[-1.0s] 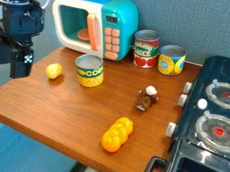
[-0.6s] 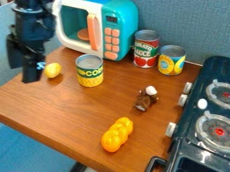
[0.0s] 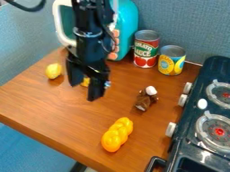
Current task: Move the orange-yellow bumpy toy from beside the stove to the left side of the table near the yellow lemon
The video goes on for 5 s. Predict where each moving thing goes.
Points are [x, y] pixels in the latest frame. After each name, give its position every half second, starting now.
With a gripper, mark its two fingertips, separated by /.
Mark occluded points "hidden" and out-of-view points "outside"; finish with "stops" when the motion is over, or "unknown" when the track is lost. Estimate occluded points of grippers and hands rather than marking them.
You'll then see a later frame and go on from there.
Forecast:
orange-yellow bumpy toy: [117, 135] [117, 135] [117, 135] [117, 134] [117, 133] [116, 132] [113, 127] [97, 114] [49, 99] [29, 88] [24, 87]
black robot gripper: [76, 85]/[95, 99] [97, 107]/[117, 120] [102, 120]/[123, 134] [100, 126]/[121, 139] [100, 130]/[121, 142] [101, 135]/[121, 145] [97, 133]/[116, 142] [81, 121]/[98, 130] [33, 104]/[48, 114] [14, 94]/[29, 101] [11, 90]/[25, 97]

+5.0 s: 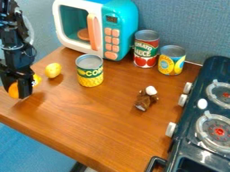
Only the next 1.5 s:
orange-yellow bumpy toy: [24, 87] [21, 93] stops
black robot gripper: [11, 90]/[25, 97] [8, 95]/[22, 102] [8, 87]/[23, 95] [8, 79]/[24, 88]

